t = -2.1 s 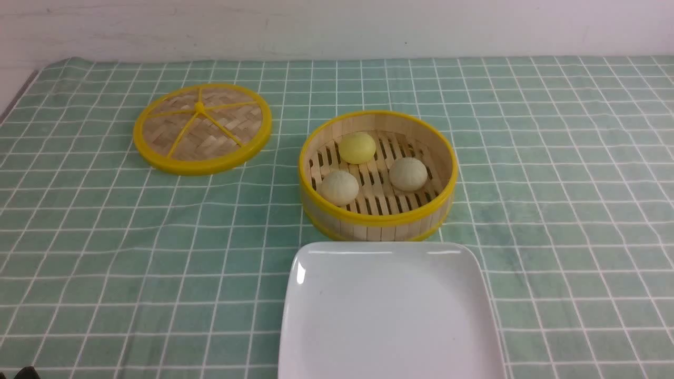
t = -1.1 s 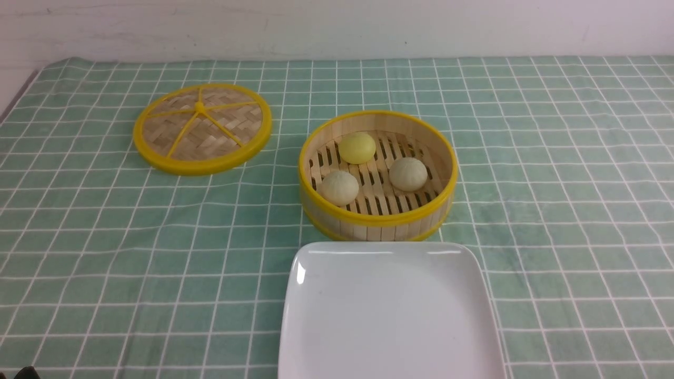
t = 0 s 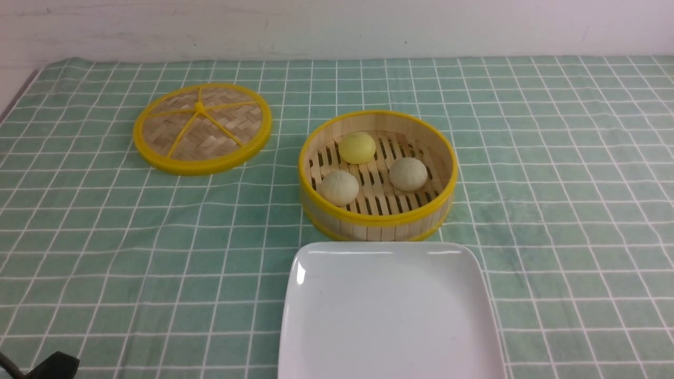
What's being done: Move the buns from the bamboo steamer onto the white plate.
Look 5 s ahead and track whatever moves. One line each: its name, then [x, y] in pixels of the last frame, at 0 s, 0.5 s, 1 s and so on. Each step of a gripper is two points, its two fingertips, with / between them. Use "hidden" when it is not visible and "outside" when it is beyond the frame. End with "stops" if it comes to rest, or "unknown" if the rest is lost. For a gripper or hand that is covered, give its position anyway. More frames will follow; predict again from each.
beige bun: [339, 187] [339, 187] [339, 187] [339, 187] [339, 187] [338, 188] [309, 208] [342, 294] [338, 298] stops
robot's left gripper: outside/[62, 364] outside [186, 274]/[188, 273] [302, 190]/[327, 186] [327, 167]/[351, 173] [337, 181]/[339, 182] [304, 192]/[307, 192] [335, 282]/[348, 282] [332, 191]/[365, 190] [350, 129]/[350, 129] [349, 146]/[376, 140]
robot's right gripper: outside outside [609, 320]/[609, 320] [586, 304]/[587, 304] [587, 300]/[588, 300] [588, 303]/[590, 303] [587, 304]/[590, 304] [586, 304]/[590, 303] stops

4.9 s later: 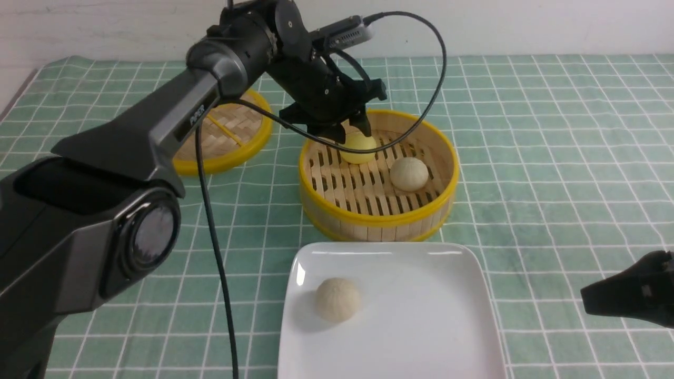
yellow bun: [357, 147] [354, 146] [320, 99] [323, 354] [359, 371] [357, 369] stops
beige bun: [408, 174] [408, 174] [408, 174] [408, 174] [408, 174] [408, 175] [409, 177] [410, 179] [411, 234] [412, 288] [412, 318]
robot's left gripper: [348, 140]/[372, 134] [354, 141]/[356, 140] [314, 97]/[316, 97] [317, 346]/[322, 348] [331, 326]/[367, 339] [178, 184]/[179, 185] [140, 195]/[141, 195] [145, 196]/[147, 196] [148, 197]/[151, 198] [157, 196]/[161, 197] [160, 197]/[166, 197]
robot's right gripper: [582, 302]/[589, 301] [582, 301]/[590, 301] [581, 305]/[590, 304] [581, 300]/[590, 299] [579, 307]/[588, 306] [526, 244]/[527, 244] [415, 164]/[432, 158] [406, 186]/[411, 184] [476, 208]/[479, 207] [407, 320]/[422, 313] [451, 266]/[487, 240]

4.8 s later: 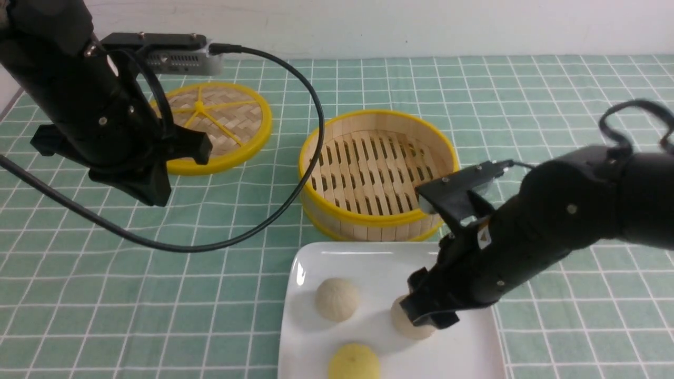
beige bun: [414, 317] [409, 321] [404, 325] stops
robot's left gripper: [158, 197]/[164, 197] [163, 197]/[169, 198] [164, 194]/[172, 194] [164, 191]/[173, 192] [162, 189]/[174, 189] [154, 198]/[166, 199] [137, 182]/[151, 183] [13, 175]/[34, 177] outside [100, 354]/[100, 354] [77, 325]/[77, 325]
robot's right gripper: [407, 319]/[440, 301] [644, 232]/[665, 211] outside outside outside outside outside outside stops

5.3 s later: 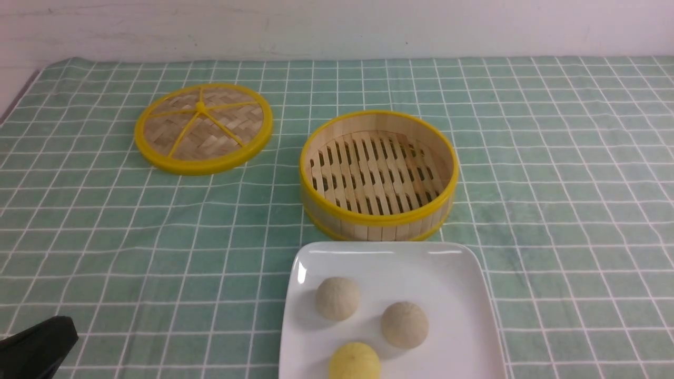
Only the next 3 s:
robot's left gripper: [63, 331]/[64, 331] [15, 338]/[19, 338] outside/[33, 378] outside outside outside outside

